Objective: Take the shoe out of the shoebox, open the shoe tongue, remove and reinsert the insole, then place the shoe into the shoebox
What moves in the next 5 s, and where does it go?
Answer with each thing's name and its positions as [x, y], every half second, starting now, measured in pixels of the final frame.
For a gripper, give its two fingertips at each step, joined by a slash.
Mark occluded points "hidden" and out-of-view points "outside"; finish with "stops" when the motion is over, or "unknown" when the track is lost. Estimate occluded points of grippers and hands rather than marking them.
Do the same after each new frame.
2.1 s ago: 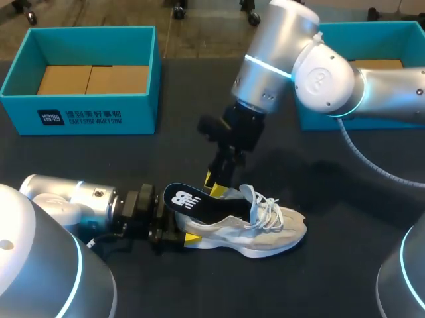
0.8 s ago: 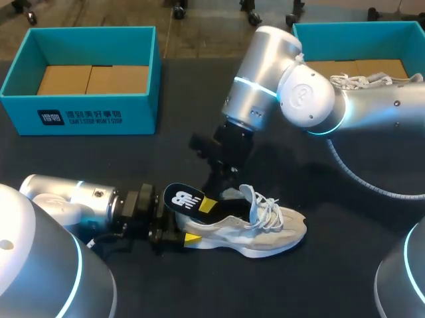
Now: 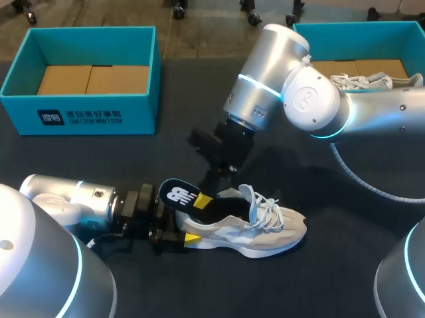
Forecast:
black and blue insole: [216, 209] [216, 188] [216, 167] [223, 144] [231, 123] [233, 109] [241, 99] [253, 97] [269, 104] [286, 112] [289, 116]
robot's right gripper: [198, 208]/[198, 208] [190, 176]/[189, 175] [200, 159]/[200, 158] [200, 138]/[200, 137] [218, 131]/[217, 130] [220, 103]/[220, 102] [226, 95]/[226, 94] [244, 101]/[243, 100] [261, 96]/[260, 95] [280, 98]/[279, 97] [281, 99]/[280, 98]

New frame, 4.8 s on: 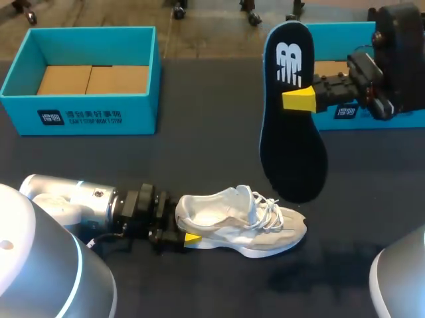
black and blue insole: [292, 115] [284, 118] stops
robot's left gripper: [204, 212]/[201, 237] [204, 212]/[201, 237] [201, 211]/[196, 240] [189, 209]/[182, 238] [186, 204]/[183, 235] [177, 197]/[173, 229] [181, 193]/[178, 225] [185, 194]/[185, 228] [194, 193]/[192, 226] [208, 178]/[205, 212] [221, 181]/[218, 213]

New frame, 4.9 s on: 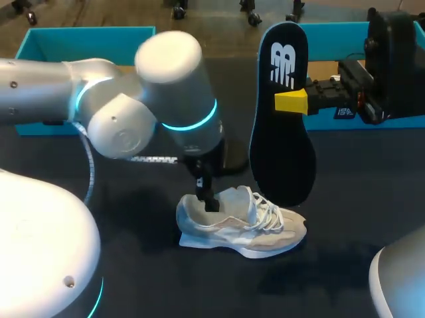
white and beige sneaker: [240, 224] [240, 224] [240, 221] [234, 220] [228, 219] [222, 218] [212, 219] [205, 224] [203, 233] [204, 234] [210, 235]
robot's left gripper: [219, 178]/[216, 210] [223, 189]/[222, 213] [226, 198]/[226, 205] [227, 198]/[227, 199] [220, 188]/[220, 189] [219, 189]/[218, 190] [215, 185]/[214, 186] [209, 197]/[208, 198] [212, 211]/[211, 211] [212, 213]/[211, 213] [220, 214]/[219, 214]

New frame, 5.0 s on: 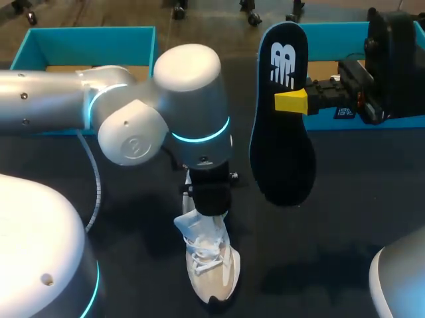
black and blue insole: [283, 117] [283, 117] [283, 117] [283, 117] [283, 117] [283, 117] [287, 108] [293, 98] [296, 87] [293, 81] [280, 81]
robot's left gripper: [220, 214]/[219, 214] [226, 220]/[225, 220] [238, 219]/[227, 219] [251, 187]/[216, 196] [235, 155]/[207, 173] [233, 144]/[209, 165] [231, 125]/[212, 149] [218, 100]/[209, 129] [218, 87]/[209, 118] [206, 74]/[206, 106] [204, 62]/[206, 95]
robot's right gripper: [274, 102]/[274, 101] [274, 102]/[274, 101] [274, 102]/[274, 101] [274, 102]/[274, 101] [274, 102]/[274, 101] [274, 102]/[274, 101] [274, 102]/[274, 101] [292, 80]/[292, 80] [290, 65]/[290, 65] [291, 57]/[291, 57] [280, 54]/[280, 54]

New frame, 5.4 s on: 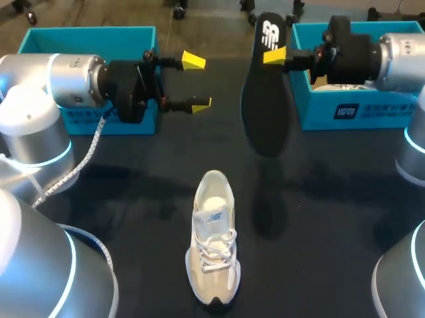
black and blue insole: [267, 87] [256, 80] [247, 88] [245, 89] [244, 90] [244, 93] [243, 97] [237, 96] [231, 95] [225, 93] [216, 86]
robot's left gripper: [204, 68]/[210, 101] [206, 69]/[211, 102] [219, 73]/[222, 106] [231, 76]/[232, 103] [240, 77]/[240, 93] [241, 81]/[240, 95] [242, 81]/[241, 92] [242, 84]/[241, 88] [238, 90]/[238, 91] [220, 88]/[220, 89] [215, 86]/[215, 88]
robot's right gripper: [263, 60]/[263, 61] [253, 54]/[253, 55] [243, 63]/[243, 64] [240, 62]/[240, 63] [241, 62]/[241, 63] [240, 71]/[240, 72] [241, 71]/[241, 72] [241, 70]/[241, 71] [242, 65]/[242, 74] [248, 59]/[249, 90] [252, 59]/[252, 91]

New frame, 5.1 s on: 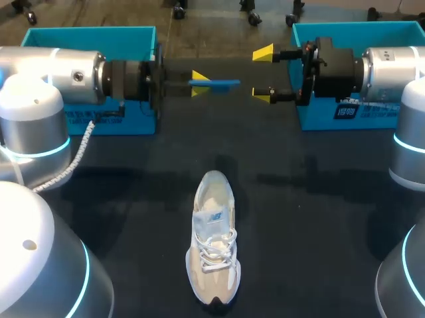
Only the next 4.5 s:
black and blue insole: [214, 85] [208, 62] [210, 69] [200, 78] [197, 93] [202, 110] [209, 121] [216, 125] [220, 128] [221, 129]
robot's left gripper: [210, 84]/[210, 85] [202, 67]/[202, 68] [203, 74]/[203, 75] [190, 80]/[190, 80] [193, 84]/[193, 84] [198, 104]/[199, 103] [206, 109]/[206, 108] [214, 113]/[214, 113] [217, 114]/[217, 114] [218, 115]/[218, 115]
robot's right gripper: [252, 59]/[252, 91] [252, 59]/[252, 91] [252, 59]/[252, 91] [252, 59]/[252, 91] [252, 59]/[252, 91] [252, 59]/[252, 91] [251, 61]/[260, 91] [235, 44]/[258, 77] [218, 43]/[254, 69] [199, 48]/[242, 67]

